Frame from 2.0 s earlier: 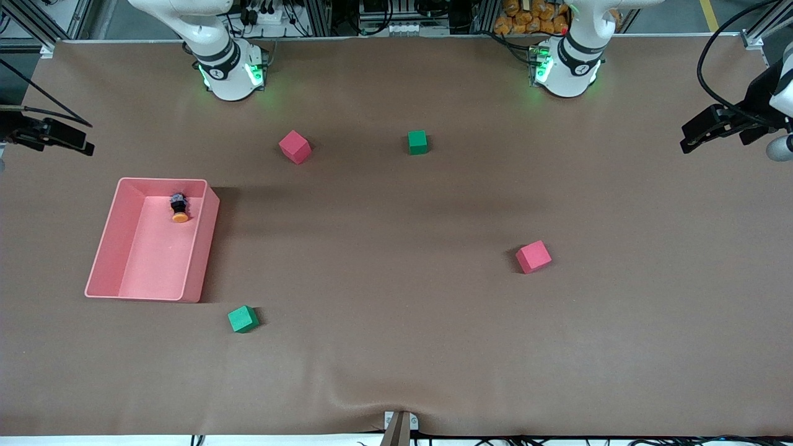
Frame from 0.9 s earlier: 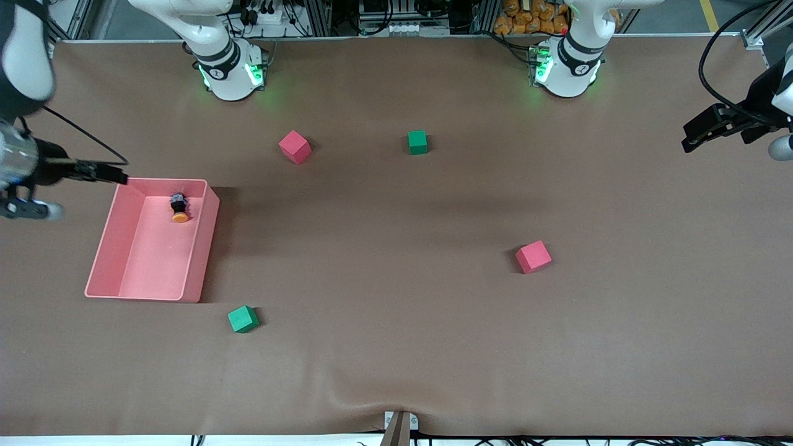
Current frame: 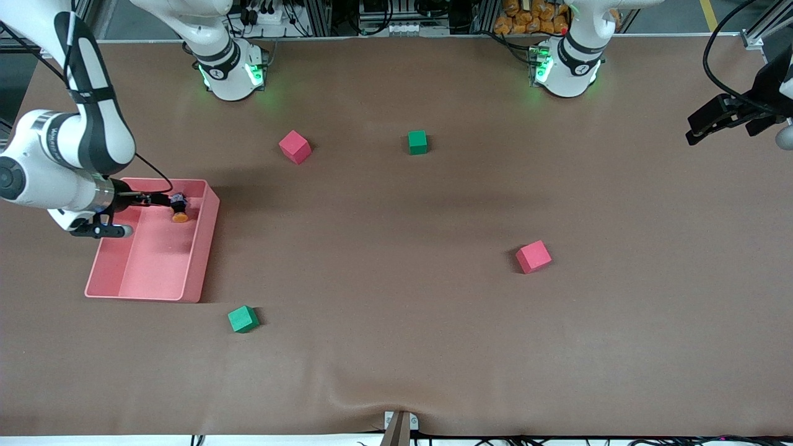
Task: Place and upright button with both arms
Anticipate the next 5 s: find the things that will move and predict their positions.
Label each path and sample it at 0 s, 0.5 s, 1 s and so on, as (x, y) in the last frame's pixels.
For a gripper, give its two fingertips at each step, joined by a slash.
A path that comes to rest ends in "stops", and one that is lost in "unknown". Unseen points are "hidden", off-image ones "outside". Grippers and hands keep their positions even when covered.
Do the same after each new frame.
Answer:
black push button with orange cap: (178, 207) (178, 207) (178, 207) (178, 207) (178, 207) (178, 207) (178, 208) (176, 211) (148, 221) (144, 235) (233, 241)
robot's left gripper: (691, 141)/(746, 132) (683, 152)/(737, 144) (678, 160)/(732, 152) (677, 162)/(731, 155) (678, 162)/(732, 155) (679, 162)/(733, 155) (681, 162)/(735, 155) (684, 163)/(738, 155) (685, 165)/(739, 157) (688, 170)/(742, 163) (693, 172)/(748, 165)
robot's right gripper: (135, 201)/(167, 202) (144, 208)/(175, 204) (160, 206)/(189, 201) (161, 206)/(189, 201) (162, 208)/(190, 202) (162, 208)/(190, 202) (171, 208)/(187, 205) (170, 210)/(184, 207) (143, 223)/(158, 218) (136, 241)/(152, 232) (218, 248)/(234, 240)

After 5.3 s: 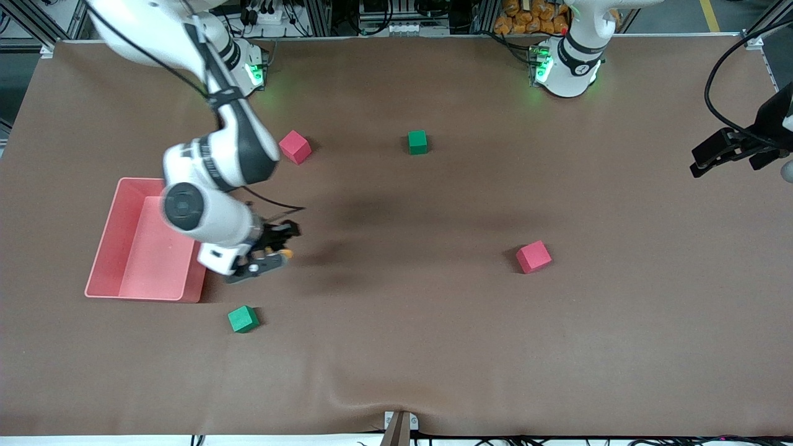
black push button with orange cap: (284, 244) (340, 249) (396, 253) (433, 257) stops
robot's left gripper: (696, 174)/(751, 166) (699, 166)/(754, 160) (683, 165)/(737, 163) (654, 173)/(702, 174) (608, 196)/(654, 199) (528, 241)/(570, 240) (463, 255)/(500, 247) (444, 265)/(478, 254) (430, 259)/(465, 250) (427, 256)/(459, 248) (418, 257)/(449, 250)
robot's right gripper: (271, 246)/(288, 240) (374, 246)/(391, 245) (422, 244)/(438, 244) (415, 245)/(443, 245) (408, 253)/(440, 254) (362, 270)/(398, 271) (274, 273)/(314, 275) (156, 242)/(198, 245) (92, 226)/(135, 228) (76, 195)/(124, 194) (66, 187)/(115, 186)

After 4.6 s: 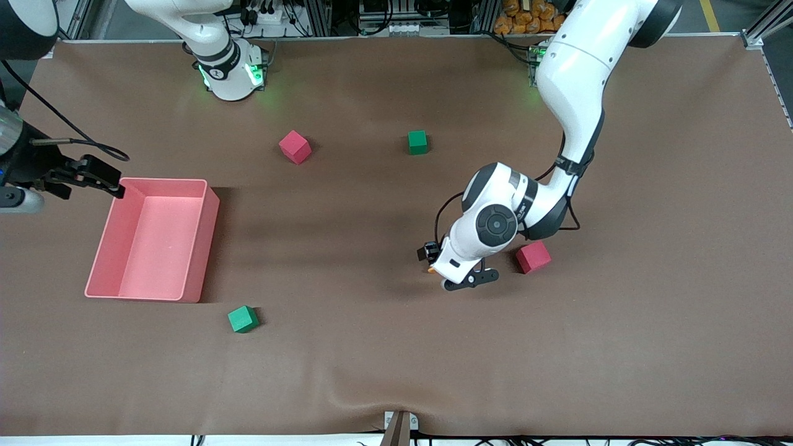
robot's left gripper: (426, 256)/(458, 249) (418, 257)/(448, 249) (417, 252)/(445, 245) stops
robot's right gripper: (71, 194)/(120, 193) (66, 186)/(116, 186) (59, 185)/(111, 185) (67, 153)/(119, 152) (44, 138)/(98, 138) (43, 145)/(94, 144) (26, 139)/(74, 140) (26, 136)/(73, 138) (31, 138)/(78, 140) (26, 146)/(74, 147) (29, 149)/(77, 150)

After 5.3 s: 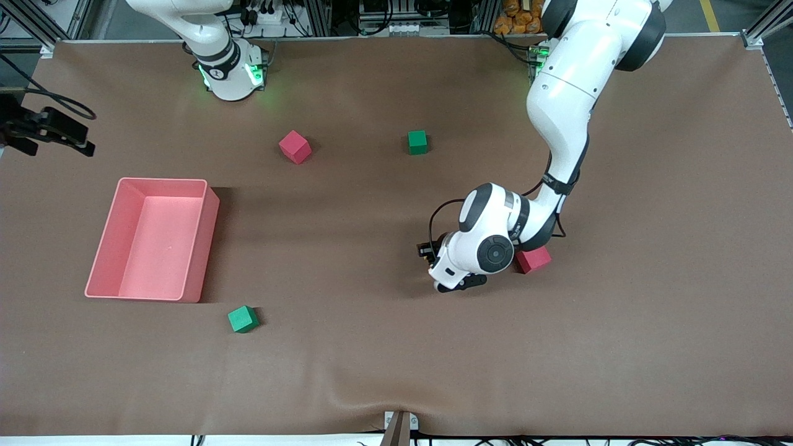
black push button with orange cap: (434, 258) (434, 258) hidden hidden (382, 258) (371, 251) stops
robot's left gripper: (423, 247)/(443, 243) (424, 248)/(441, 245) (425, 248)/(438, 246) (397, 251)/(410, 248) (371, 252)/(386, 248) (363, 247)/(379, 243) (363, 247)/(377, 243) (365, 252)/(380, 249) (368, 255)/(382, 253) (368, 255)/(382, 253) (357, 250)/(384, 246)
robot's right gripper: (38, 151)/(90, 151) (23, 155)/(72, 160) (20, 154)/(68, 160) (27, 154)/(73, 158) stops

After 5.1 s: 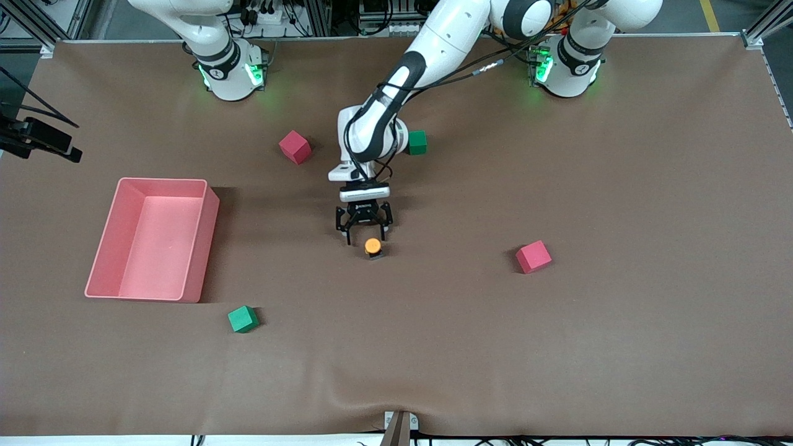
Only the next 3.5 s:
robot's left gripper: (350, 244)/(381, 239) (335, 224)/(365, 216) (353, 206)/(386, 192) (425, 191)/(470, 178) (534, 171)/(587, 161) (643, 159)/(703, 153) (703, 150)/(765, 144) (687, 140)/(744, 134)

